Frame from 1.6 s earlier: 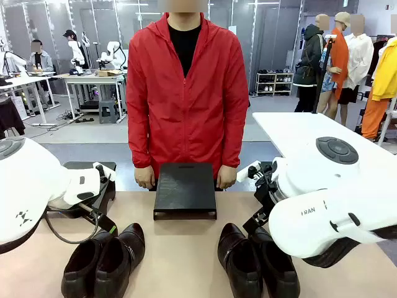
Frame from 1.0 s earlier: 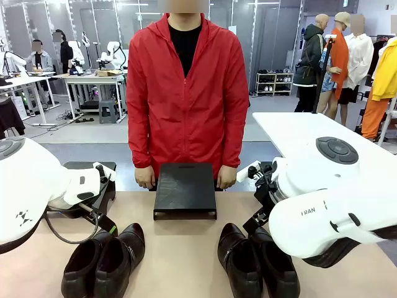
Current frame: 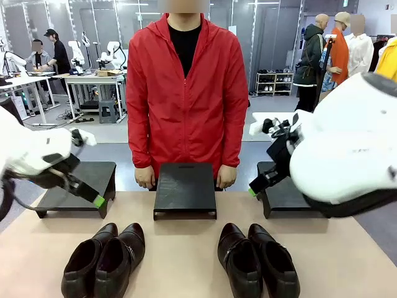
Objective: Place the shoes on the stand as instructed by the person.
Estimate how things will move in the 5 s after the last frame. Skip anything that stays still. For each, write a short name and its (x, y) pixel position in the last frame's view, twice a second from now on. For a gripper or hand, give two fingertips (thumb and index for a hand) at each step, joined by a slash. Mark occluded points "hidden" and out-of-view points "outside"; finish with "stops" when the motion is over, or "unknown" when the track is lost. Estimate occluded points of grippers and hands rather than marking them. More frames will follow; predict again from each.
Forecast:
hand on the left: (154, 184)/(150, 188) (154, 185)/(151, 189) (155, 186)/(151, 189) (155, 186)/(151, 189) (154, 185)/(150, 188) (137, 167)/(131, 169) (116, 145)/(106, 146) (100, 131)/(88, 133) (104, 144)/(92, 157) (107, 143)/(95, 154) (115, 139)/(101, 149)
hand on the right: (218, 185)/(221, 188) (218, 185)/(222, 188) (219, 184)/(223, 188) (218, 185)/(222, 188) (218, 185)/(222, 188) (219, 186)/(223, 189) (219, 187)/(223, 190) (219, 187)/(224, 190) (219, 184)/(223, 188) (223, 185)/(227, 188) (237, 185)/(241, 188)
robot's left gripper: (99, 202)/(80, 191) (12, 187)/(18, 185) outside outside outside outside outside outside outside outside outside
robot's right gripper: (276, 181)/(252, 192) (323, 176)/(310, 168) outside outside stops

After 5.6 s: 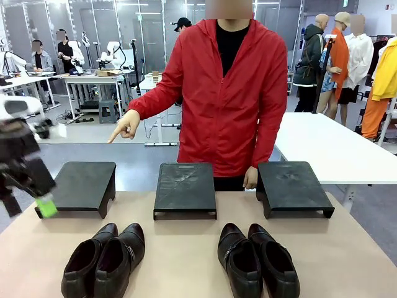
pair of black dress shoes: (103, 262) (103, 262) (103, 262) (103, 262) (103, 262) (103, 262) (103, 262) (103, 262) (104, 259) (101, 250) (95, 238)
hand on the left: (123, 135)/(108, 142) (122, 136)/(107, 144) (120, 137)/(106, 145) (119, 138)/(105, 146) (119, 139)/(106, 147) stops
hand on the right: (244, 186)/(247, 189) (245, 186)/(249, 189) (235, 187)/(239, 190) (227, 187)/(231, 190) stops
robot's left gripper: (46, 211)/(15, 212) (78, 244)/(41, 246) (83, 243)/(47, 245) (91, 242)/(53, 250) (113, 250)/(77, 257) (120, 259)/(84, 264) (117, 266)/(82, 271) (110, 270)/(88, 272) (103, 270)/(96, 271) (95, 243)/(92, 243) (86, 228)/(83, 229)

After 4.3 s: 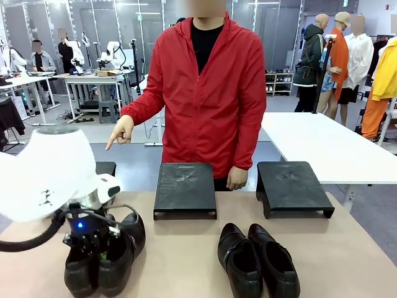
pair of black dress shoes: (104, 255) (97, 243) (90, 231) (84, 214) (78, 191) (73, 168) (77, 170) (79, 173) (81, 176) stops
hand on the left: (120, 141)/(105, 150) (120, 140)/(106, 149) (121, 140)/(107, 149) (122, 139)/(109, 148) (123, 138)/(110, 147) (125, 137)/(112, 145) (126, 130)/(112, 137) (127, 131)/(113, 138) (138, 142)/(128, 149) (163, 163)/(158, 166) (182, 171)/(177, 176)
hand on the right: (227, 186)/(231, 189) (227, 186)/(231, 189) (226, 186)/(230, 189) (226, 186)/(230, 189) (227, 185)/(231, 188) (228, 185)/(232, 188) (229, 185)/(234, 189) (236, 183)/(240, 186) (246, 182)/(250, 185) stops
robot's left gripper: (102, 260)/(99, 260) (86, 227)/(83, 228) (85, 231)/(82, 231) (77, 216)/(74, 217) (56, 179)/(53, 179) (67, 175)/(65, 175) (73, 175)/(71, 175) (75, 179)/(73, 179) (77, 182)/(75, 182) (82, 177)/(68, 177) (86, 172)/(62, 172)

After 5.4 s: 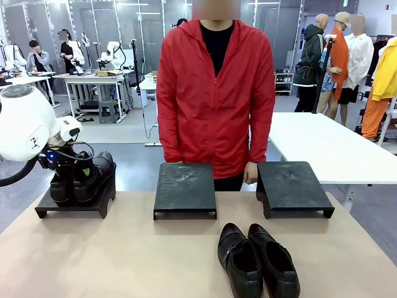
hand on the left: (184, 176)/(179, 180) (166, 182)/(162, 187) (158, 187)/(154, 190) (157, 188)/(153, 192) (156, 189)/(152, 193) (155, 190)/(151, 194) (153, 190)/(150, 195) (149, 190)/(146, 194) (145, 189)/(142, 194) (146, 189)/(142, 194) (152, 188)/(149, 193)
hand on the right: (244, 181)/(249, 184) (233, 183)/(238, 186) (227, 183)/(231, 187) (224, 183)/(228, 185) (221, 181)/(225, 183) (222, 176)/(227, 178) (223, 171)/(228, 172) (254, 73)/(265, 65) (242, 126)/(260, 130) (239, 139)/(258, 149) (241, 137)/(260, 148)
robot's left gripper: (87, 173)/(61, 173) (87, 173)/(61, 173) (88, 173)/(62, 174) (72, 166)/(47, 174) (14, 176)/(1, 196) outside outside stops

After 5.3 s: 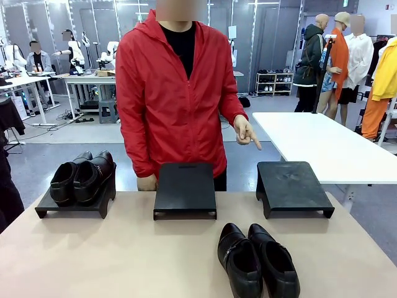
pair of black dress shoes: (259, 262) (259, 262) (259, 262) (259, 262) (259, 262) (259, 262) (258, 263) (256, 263) (264, 257) (291, 234) (313, 213)
hand on the left: (157, 188)/(153, 192) (163, 186)/(159, 191) (168, 184)/(164, 189) (169, 183)/(165, 188) (171, 181)/(166, 187) (170, 182)/(165, 187) stops
hand on the right: (243, 137)/(261, 149) (245, 136)/(262, 149) (247, 134)/(264, 148) (247, 134)/(263, 148) (247, 134)/(263, 148) (247, 133)/(263, 148) (246, 133)/(263, 148) (246, 132)/(263, 148) (245, 132)/(262, 147) (246, 132)/(263, 147) (248, 131)/(265, 146)
robot's right gripper: outside (350, 209)/(331, 198) (302, 221)/(273, 217) (282, 241)/(251, 238) (278, 251)/(247, 250) (275, 264)/(243, 263) (272, 276)/(246, 277) (264, 273)/(249, 274) (266, 271)/(262, 271) (297, 238)/(293, 239) (318, 214)/(314, 214)

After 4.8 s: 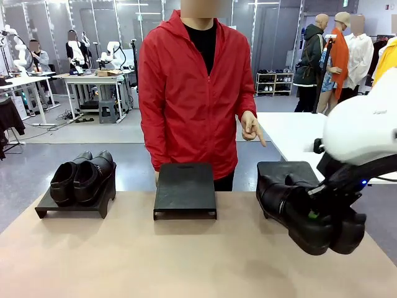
pair of black dress shoes: (312, 214) (313, 212) (316, 213) (308, 169) (295, 164) (290, 169) (289, 172) (288, 175) stops
hand on the left: (167, 183)/(163, 189) (167, 183)/(163, 189) (168, 183)/(164, 189) (171, 182)/(166, 188) stops
hand on the right: (248, 131)/(265, 146) (247, 131)/(264, 146) (247, 131)/(264, 145) (246, 127)/(263, 142) (247, 124)/(264, 137) (248, 121)/(266, 135) (249, 122)/(267, 136) (248, 123)/(266, 138) (246, 123)/(263, 138) stops
robot's right gripper: (316, 219)/(312, 219) (317, 217)/(314, 217) (320, 218)/(316, 218) (313, 174)/(309, 174) (299, 167)/(296, 167) (294, 173)/(291, 173) (291, 176)/(289, 175) (291, 179)/(288, 179) (296, 177)/(286, 177) (302, 175)/(281, 173) (304, 171)/(281, 170)

